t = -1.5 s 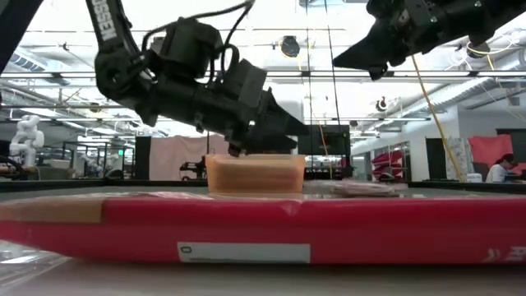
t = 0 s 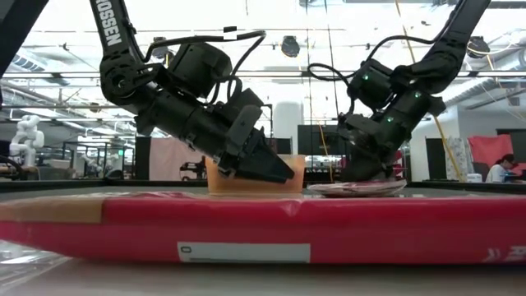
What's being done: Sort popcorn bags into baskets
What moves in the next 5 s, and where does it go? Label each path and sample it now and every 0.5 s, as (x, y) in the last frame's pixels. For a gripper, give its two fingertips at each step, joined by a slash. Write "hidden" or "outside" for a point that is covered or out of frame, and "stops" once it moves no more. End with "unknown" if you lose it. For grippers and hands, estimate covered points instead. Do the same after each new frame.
red popcorn bag: (358, 188) (343, 162) (328, 135) (305, 111) (249, 99) (234, 100) (246, 96) (254, 110) (253, 137) (254, 154) (256, 168)
robot's left gripper: (286, 179)/(292, 175) (288, 132)/(294, 122) (283, 125)/(293, 115) (282, 119)/(282, 118) (212, 99)/(212, 98) (193, 104)/(192, 103) (196, 98)/(200, 95) (182, 80)/(187, 72) (190, 81)/(194, 74) stops
robot's right gripper: (345, 192)/(346, 192) (324, 108)/(324, 108) (319, 76)/(319, 76) (316, 58)/(316, 58) (295, 42)/(296, 52) (242, 71)/(244, 74) (256, 64)/(256, 64) (264, 65)/(264, 65) (264, 116)/(264, 116) (269, 132)/(271, 135) (275, 126)/(285, 133)

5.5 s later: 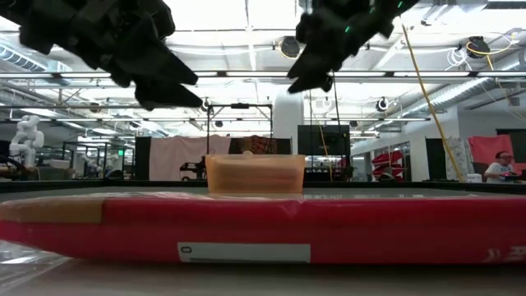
red popcorn bag: (271, 229) (271, 229) (287, 227) (314, 211) (335, 155) (315, 135) (287, 74) (258, 32) (267, 20) (272, 4) (269, 2)
robot's left gripper: (202, 102)/(196, 79) (188, 115)/(160, 81) (200, 196)/(150, 176) (210, 207)/(208, 207) (237, 82)/(236, 81) (257, 70)/(255, 69) (221, 38)/(222, 33) (199, 31)/(201, 24) (208, 22)/(211, 5) outside outside
robot's right gripper: (288, 79)/(290, 93) (325, 55)/(320, 77) (350, 21)/(343, 52) (357, 18)/(347, 56) (308, 73)/(309, 110) (306, 123)/(306, 127) (287, 52)/(287, 53) (255, 16)/(255, 17) outside/(263, 1) outside outside

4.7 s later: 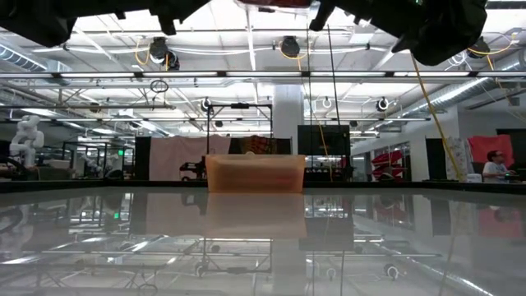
red popcorn bag: (275, 2) (264, 3) (253, 4) (245, 10) (247, 46) (254, 109) (253, 150) (255, 164) stops
robot's left gripper: outside outside outside outside (219, 40)/(219, 39) (226, 106)/(225, 106) (223, 132)/(223, 132) (229, 135)/(230, 133) (234, 88)/(236, 86) (195, 84)/(195, 84) (167, 99)/(167, 99)
robot's right gripper: outside outside outside (304, 7)/(306, 24) (368, 76)/(362, 89) (377, 86)/(369, 97) (378, 89)/(369, 100) (378, 89)/(369, 99) (377, 76)/(373, 81) (389, 101)/(388, 101) (393, 90)/(393, 90)

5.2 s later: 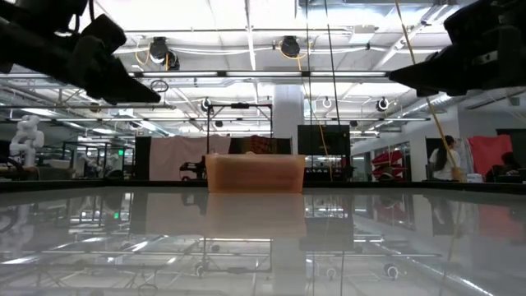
robot's left gripper: (162, 98)/(162, 98) (149, 112)/(149, 112) (148, 94)/(147, 94) (144, 93)/(143, 92) (142, 97)/(141, 97) (129, 104)/(129, 103) (123, 72)/(122, 72) (130, 95)/(129, 94) (134, 85)/(134, 85) (133, 82)/(132, 81) (133, 82)/(132, 81)
robot's right gripper: (395, 86)/(395, 86) (398, 74)/(398, 74) (407, 67)/(407, 67) (414, 76)/(414, 76) (406, 88)/(406, 88) stops

